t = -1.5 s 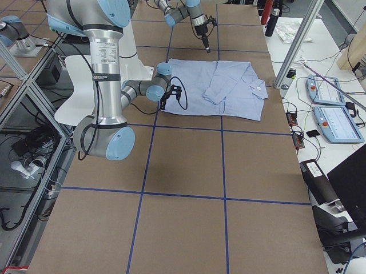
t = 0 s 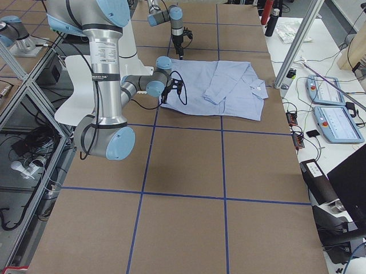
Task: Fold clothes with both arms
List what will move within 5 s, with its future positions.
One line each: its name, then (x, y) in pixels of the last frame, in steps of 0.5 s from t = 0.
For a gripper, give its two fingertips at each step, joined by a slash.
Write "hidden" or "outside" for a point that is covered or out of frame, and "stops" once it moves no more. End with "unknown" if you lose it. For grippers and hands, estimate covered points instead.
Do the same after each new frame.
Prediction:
light blue shirt: (214, 88) (214, 88) (214, 88) (214, 88) (214, 88) (214, 88) (214, 88) (212, 86) (210, 85) (204, 82) (197, 79)
robot's left gripper: (178, 55)/(181, 60) (175, 57)/(178, 62) (173, 59)/(174, 63) (172, 60)/(173, 63) (172, 59)/(173, 62) (172, 60)/(172, 61) (172, 60)/(172, 60) (170, 54)/(170, 54) (168, 51)/(168, 51) (160, 49)/(160, 49) (152, 45)/(152, 45)
robot's right gripper: (165, 103)/(165, 103) (165, 103)/(165, 103) (166, 103)/(166, 103) (166, 103)/(166, 103) (167, 104)/(167, 104) (167, 104)/(167, 104) (167, 104)/(167, 104) (166, 100)/(166, 100) (162, 92)/(162, 93) (159, 86)/(159, 86) (154, 83)/(154, 83)

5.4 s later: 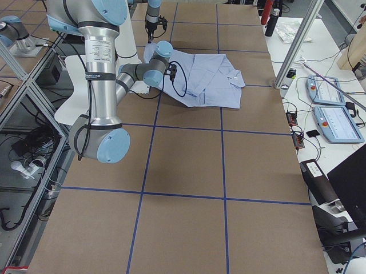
light blue shirt: (196, 78) (198, 78) (201, 79) (204, 79) (206, 79) (209, 79) (211, 78) (213, 78) (214, 78) stops
robot's left gripper: (150, 43)/(150, 44) (155, 45)/(155, 45) (167, 43)/(167, 43) (174, 40)/(174, 40) (181, 39)/(181, 39) (191, 39)/(191, 39) (200, 34)/(200, 34) (206, 38)/(206, 38) (212, 41)/(212, 41) (218, 38)/(218, 38) (222, 42)/(222, 42)
robot's right gripper: (152, 83)/(151, 83) (157, 85)/(157, 85) (169, 86)/(169, 86) (179, 89)/(179, 89) (187, 85)/(187, 85) (201, 81)/(201, 81) (213, 81)/(213, 81) (221, 82)/(221, 82) (230, 82)/(229, 82) (233, 86)/(233, 86) (233, 89)/(233, 89)

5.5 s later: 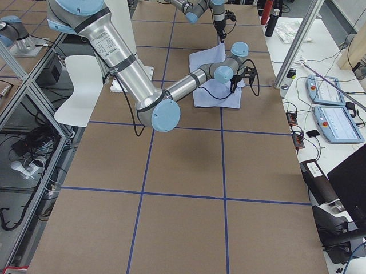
robot's right gripper: (233, 92)/(233, 92) (234, 97)/(234, 97) (234, 96)/(234, 96) (235, 95)/(235, 96) (236, 90)/(234, 99) (225, 86)/(222, 98) (209, 97)/(207, 109) (203, 97)/(201, 109) (200, 98)/(198, 108) (198, 105)/(197, 108) (193, 106)/(193, 106)

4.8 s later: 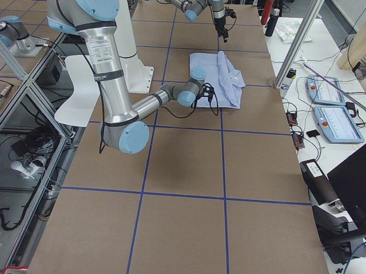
light blue shirt: (216, 81) (216, 81) (216, 81) (216, 81) (216, 81) (216, 81) (209, 87) (199, 95) (186, 101) (171, 106) (164, 108)
robot's right gripper: (194, 106)/(194, 107) (192, 104)/(192, 104) (194, 103)/(194, 105) (197, 100)/(196, 109) (198, 102)/(197, 108) (198, 105)/(198, 105) (192, 102)/(192, 102) (174, 108)/(174, 108) (150, 112)/(150, 112) (129, 111)/(129, 111) (120, 111)/(120, 112)

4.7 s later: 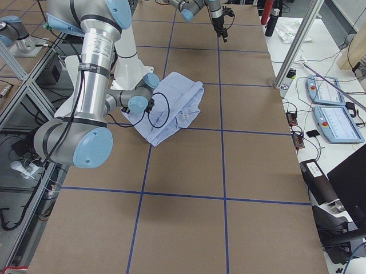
robot's left gripper: (220, 38)/(225, 42) (218, 39)/(223, 44) (213, 43)/(218, 47) (204, 46)/(208, 51) (181, 59)/(186, 63) (173, 67)/(177, 72) (172, 70)/(176, 75) (169, 71)/(173, 76) stops
robot's right gripper: (124, 111)/(124, 111) (124, 110)/(122, 114) (149, 98)/(143, 109) (175, 85)/(170, 99) (191, 83)/(188, 98) (195, 82)/(192, 97) stops

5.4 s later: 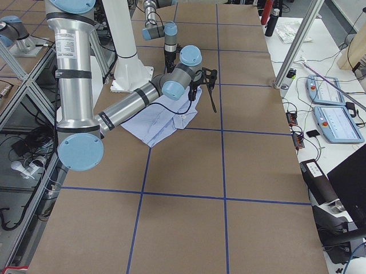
light blue shirt: (161, 108) (162, 108) (164, 107) (166, 106) (175, 101) (185, 96) (194, 92) (199, 90) (204, 88) (208, 87) (209, 87)
robot's left gripper: (169, 73)/(172, 77) (170, 75)/(171, 77) (170, 76)/(170, 76) (177, 74)/(177, 74) (188, 70)/(188, 70) (205, 66)/(205, 66) (223, 66)/(223, 66) (234, 68)/(234, 68) (237, 66)/(237, 66) (239, 66)/(239, 66) (241, 67)/(241, 67)
robot's right gripper: (198, 83)/(194, 98) (198, 83)/(194, 98) (199, 83)/(195, 99) (201, 83)/(197, 99) (205, 92)/(203, 100) (213, 99)/(213, 99) (218, 102)/(218, 102) (218, 102)/(218, 102) (219, 99)/(218, 105) (219, 93)/(217, 109) (219, 93)/(216, 109)

